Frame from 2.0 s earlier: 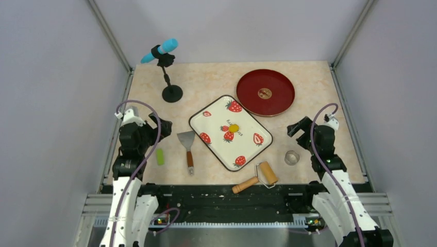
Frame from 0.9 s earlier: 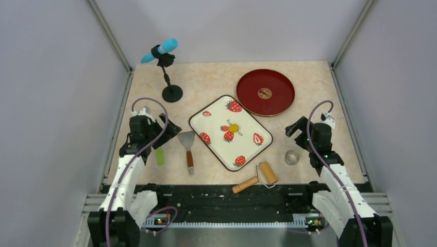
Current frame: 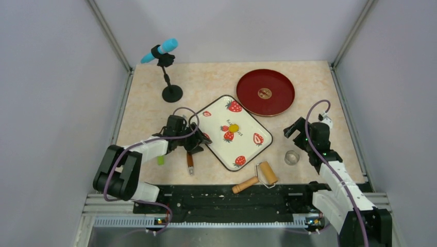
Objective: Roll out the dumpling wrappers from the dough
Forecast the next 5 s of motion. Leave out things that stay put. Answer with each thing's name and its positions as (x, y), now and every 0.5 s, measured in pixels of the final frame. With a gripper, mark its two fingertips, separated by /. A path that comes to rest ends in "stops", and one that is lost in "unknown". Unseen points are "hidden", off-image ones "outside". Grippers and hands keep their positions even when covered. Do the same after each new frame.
strawberry-patterned tray: (231, 133) (231, 132) (234, 132) (236, 129) (237, 127) (237, 126) (237, 126) (237, 126) (237, 127) (240, 130) (242, 133)
yellow dough: (234, 128) (234, 128) (237, 127) (239, 124) (240, 121) (240, 121) (240, 121) (240, 121) (240, 122) (242, 125) (243, 128)
robot's left gripper: (203, 148)/(211, 141) (208, 145)/(211, 142) (211, 143)/(211, 143) (216, 142)/(216, 142) (218, 143)/(222, 136) (210, 133)/(221, 126) (186, 116)/(199, 110) (192, 116)/(203, 111) (196, 119)/(204, 114) (200, 135)/(208, 132) (203, 150)/(213, 147)
robot's right gripper: (286, 129)/(300, 140) (286, 130)/(299, 141) (285, 130)/(299, 141) (285, 130)/(299, 141) (281, 130)/(295, 140) (273, 130)/(286, 139) (269, 132)/(281, 142) (258, 134)/(270, 143) (256, 131)/(269, 141) (261, 126)/(276, 134) (262, 124)/(278, 131)

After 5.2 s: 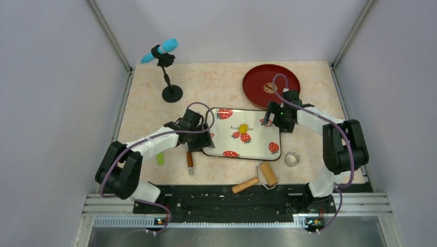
robot's left gripper: (203, 150)/(214, 146) (200, 130)/(216, 126) (210, 108)/(223, 101) (215, 91)/(222, 79) (215, 89)/(221, 77) (212, 107)/(221, 97) (200, 119)/(217, 114) (193, 140)/(207, 134) (202, 150)/(213, 145) (203, 151)/(213, 145) (201, 156)/(215, 153)
robot's right gripper: (262, 124)/(278, 130) (263, 127)/(279, 133) (265, 127)/(282, 133) (266, 127)/(283, 133) (266, 127)/(283, 133) (266, 127)/(283, 133) (265, 128)/(282, 135) (265, 136)/(282, 142) (262, 135)/(278, 141) (262, 134)/(278, 140) (268, 133)/(286, 139)

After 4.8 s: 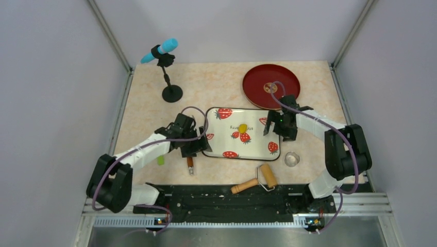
wooden dough roller: (257, 180) (257, 180) (257, 180) (257, 180) (257, 180) (254, 159) (229, 130) (218, 122) (216, 122) (219, 125) (235, 123)
robot's left gripper: (197, 155)/(211, 150) (216, 165)/(230, 167) (242, 170)/(253, 172) (254, 172)/(259, 173) (260, 174)/(260, 174) (256, 147)/(256, 147) (222, 115)/(222, 115) (210, 115)/(210, 115) (208, 114)/(208, 114) (203, 119)/(204, 112) (196, 119)/(209, 111)
robot's right gripper: (265, 134)/(282, 140) (272, 129)/(290, 134) (275, 139)/(293, 146) (275, 144)/(292, 151) (275, 143)/(292, 150) (276, 134)/(293, 141) (252, 139)/(265, 144) (214, 137)/(225, 138) (207, 138)/(214, 137) (209, 138)/(211, 138) (231, 137)/(234, 137)

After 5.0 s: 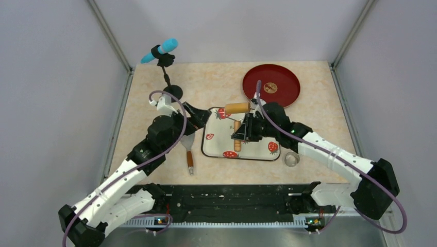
wooden dough roller: (237, 123) (240, 134) (239, 142) (239, 144) (237, 143) (227, 135) (224, 134) (223, 135) (223, 137) (226, 140) (232, 141)
robot's left gripper: (196, 118)/(210, 111) (217, 124)/(227, 141) (230, 137)/(232, 151) (231, 142)/(232, 150) (229, 145)/(229, 145) (223, 138)/(223, 138) (222, 142)/(222, 142) (220, 142)/(220, 142) (219, 144)/(219, 144) (218, 144)/(219, 144) (213, 140)/(231, 146)
robot's right gripper: (233, 137)/(236, 137) (240, 151)/(242, 151) (238, 158)/(241, 159) (237, 158)/(240, 159) (234, 148)/(245, 151) (239, 132)/(252, 136) (230, 131)/(241, 136) (227, 133)/(235, 137) (225, 136)/(232, 140) (226, 138)/(229, 139) (230, 142)/(234, 144)

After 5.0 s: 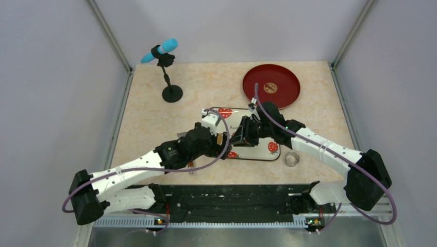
strawberry-patterned tray: (242, 134) (242, 134) (242, 134) (243, 135) (245, 148) (252, 153) (255, 153) stops
yellow dough: hidden (243, 128) (244, 129) (245, 129) (246, 142) (252, 147) (254, 146) stops
wooden dough roller: (231, 141) (249, 136) (252, 137) (253, 138) (255, 136) (259, 132) (261, 131) (263, 132) stops
metal ring cutter: (292, 159) (292, 159) (292, 159) (292, 159) (293, 159) (299, 159) (303, 159) stops
robot's left gripper: (213, 139)/(231, 146) (210, 137)/(223, 132) (198, 136)/(209, 131) (206, 143)/(207, 143) (205, 158)/(205, 158) (215, 165)/(215, 165) (216, 164)/(216, 164) stops
robot's right gripper: (229, 142)/(233, 144) (253, 137)/(256, 138) (258, 145)/(262, 145) (258, 139)/(261, 140) (260, 136)/(264, 136) (263, 132)/(267, 132) (264, 127)/(268, 127) (267, 129)/(271, 128) (264, 130)/(269, 130) stops

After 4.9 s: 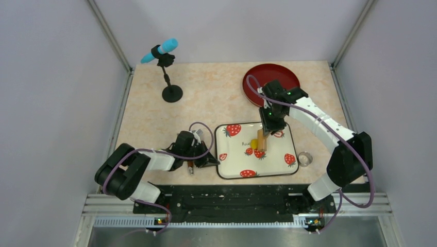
wooden dough roller: (265, 135) (261, 134) (259, 133) (259, 134) (256, 135) (251, 136) (251, 133) (255, 130) (259, 136) stops
robot's right gripper: (265, 135)/(270, 134) (261, 129)/(266, 128) (260, 134)/(264, 133) (259, 134)/(264, 133) (258, 135)/(262, 133) (253, 137)/(257, 136) (250, 132)/(254, 130) (258, 131)/(263, 129) (261, 136)/(266, 135) stops

